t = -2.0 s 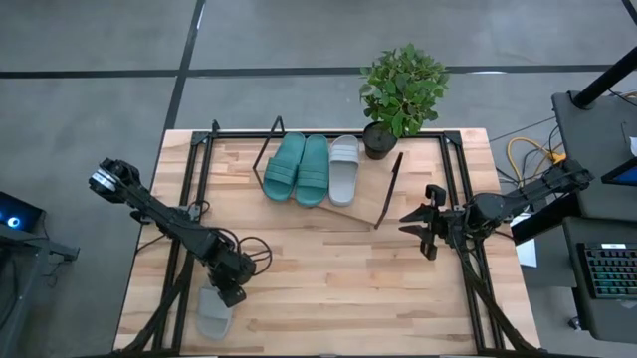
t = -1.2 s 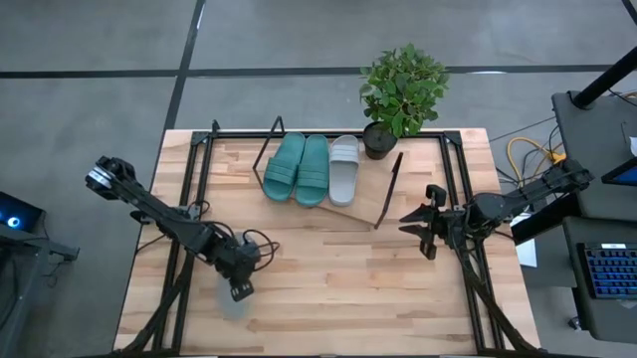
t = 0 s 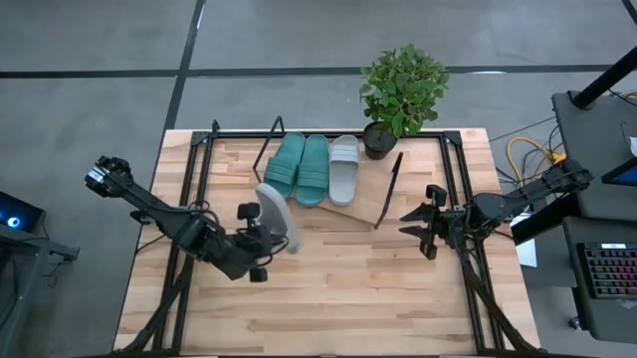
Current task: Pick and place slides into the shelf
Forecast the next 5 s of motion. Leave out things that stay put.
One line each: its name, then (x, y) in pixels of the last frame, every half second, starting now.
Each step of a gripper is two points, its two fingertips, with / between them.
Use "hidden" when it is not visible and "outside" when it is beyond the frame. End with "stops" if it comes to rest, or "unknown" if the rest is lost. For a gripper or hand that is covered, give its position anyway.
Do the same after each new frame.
light gray slide sandal: (278, 219) (294, 214) (320, 208) (331, 199) (343, 198) (352, 202) (358, 206) (360, 207) (360, 211) stops
robot's left gripper: (282, 240)/(282, 240) (308, 234)/(308, 234) (330, 226)/(330, 226) (337, 216)/(337, 216) (351, 219)/(351, 219) (359, 224)/(359, 224) (365, 228)/(365, 228) (366, 228)/(366, 228) (366, 228)/(367, 233) (330, 221)/(335, 228) (305, 212)/(311, 220)
robot's right gripper: (399, 229)/(399, 221) (401, 236)/(402, 224) (396, 233)/(398, 221) (396, 233)/(398, 221) (396, 231)/(398, 219) (394, 226)/(397, 214) (395, 226)/(397, 214) (397, 219)/(397, 217) (397, 218)/(397, 217) (397, 212)/(398, 211) (399, 205)/(399, 203)

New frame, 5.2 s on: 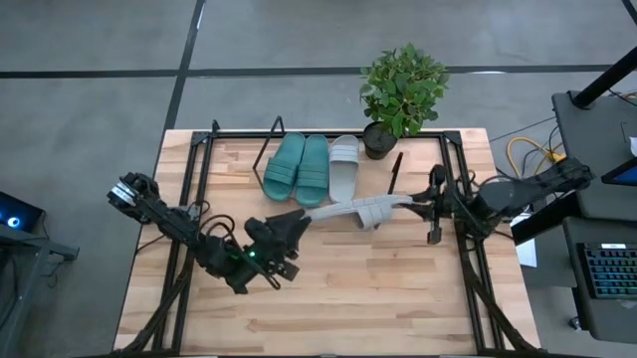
light gray slide sandal: (359, 211) (376, 187) (373, 185) (372, 183) (371, 181) (360, 165) (347, 150) (346, 166) (340, 184) (340, 194) (342, 206)
robot's left gripper: (303, 209)/(309, 216) (314, 217)/(313, 219) (319, 190)/(316, 192) (324, 180)/(321, 182) (322, 176)/(322, 176) (311, 155)/(311, 155) (300, 153)/(300, 153) (304, 177)/(304, 177) (302, 203)/(302, 203) (301, 216)/(301, 216) (303, 227)/(303, 227)
robot's right gripper: (398, 202)/(398, 201) (419, 179)/(419, 177) (414, 182)/(414, 181) (413, 183)/(413, 182) (410, 189)/(410, 188) (409, 191)/(409, 186) (412, 190)/(412, 183) (415, 204)/(415, 196) (413, 237)/(412, 231) (392, 240)/(392, 233) (379, 242)/(379, 234)

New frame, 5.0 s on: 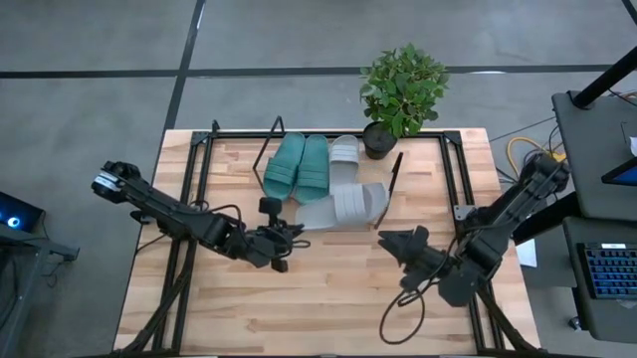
light gray slide sandal: (342, 207) (344, 222) (345, 226) (346, 226) (363, 211) (374, 217) (376, 235) (378, 243) stops
robot's left gripper: (303, 228)/(303, 228) (304, 239)/(304, 239) (305, 245)/(305, 245) (305, 244)/(305, 246) (298, 222)/(298, 238) (315, 222)/(318, 232) (322, 227)/(325, 237) (328, 241)/(330, 252) (336, 245)/(337, 258) (340, 244)/(341, 257) (344, 248)/(344, 251)
robot's right gripper: (379, 241)/(379, 233) (374, 235)/(374, 228) (375, 227)/(375, 220) (376, 224)/(376, 223) (399, 210)/(399, 209) (411, 221)/(411, 219) (413, 235)/(414, 234) (413, 238)/(414, 237) stops

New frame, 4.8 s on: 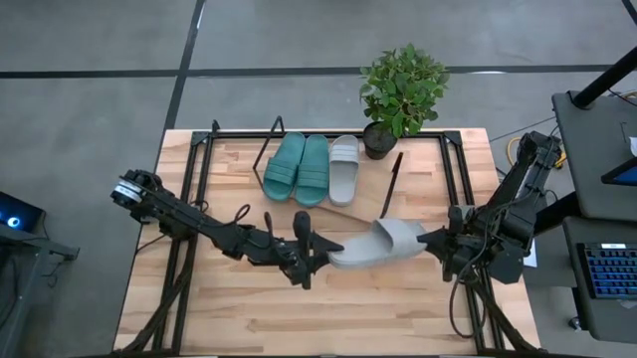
light gray slide sandal: (377, 244) (376, 240) (374, 234) (369, 215) (364, 194) (363, 182) (369, 183) stops
robot's left gripper: (343, 246)/(343, 253) (343, 244)/(343, 246) (340, 233)/(340, 235) (330, 218)/(331, 220) (333, 212)/(333, 214) (344, 201)/(345, 202) (354, 203)/(355, 205) (356, 202)/(356, 204) (361, 205)/(362, 206) (357, 200)/(358, 201) (360, 203)/(360, 208)
robot's right gripper: (413, 242)/(413, 241) (413, 243)/(413, 238) (413, 243)/(414, 238) (415, 232)/(417, 225) (415, 229)/(417, 222) (409, 237)/(411, 232) stops

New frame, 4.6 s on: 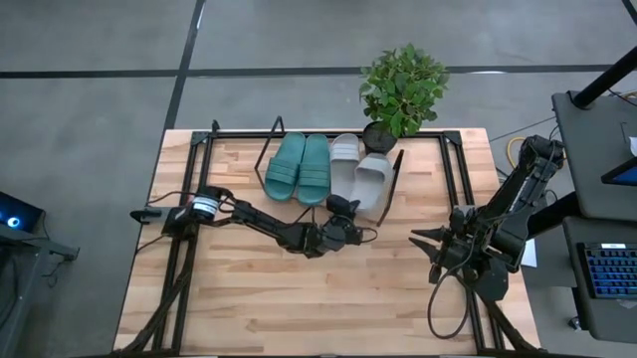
robot's left gripper: (358, 200)/(358, 201) (360, 204)/(360, 210) (354, 210)/(352, 222) (357, 268)/(349, 285) (353, 239)/(353, 241) (361, 186)/(361, 186) (318, 169)/(318, 169) (270, 192)/(270, 192) (270, 207)/(270, 207) (259, 211)/(259, 211) (253, 213)/(253, 213)

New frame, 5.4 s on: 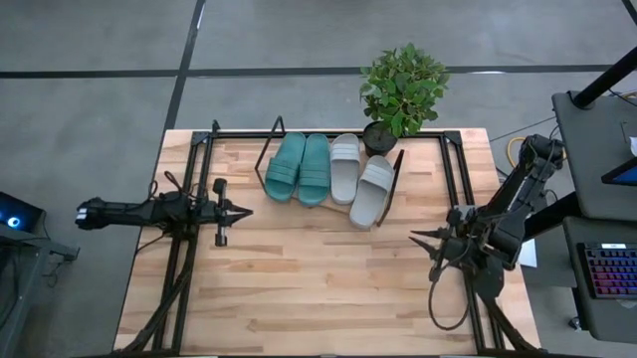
robot's right gripper: (409, 235)/(411, 232) (420, 308)/(417, 305) (391, 261)/(389, 258) (399, 219)/(399, 217) (406, 210)/(405, 209) (402, 213)/(402, 212) stops

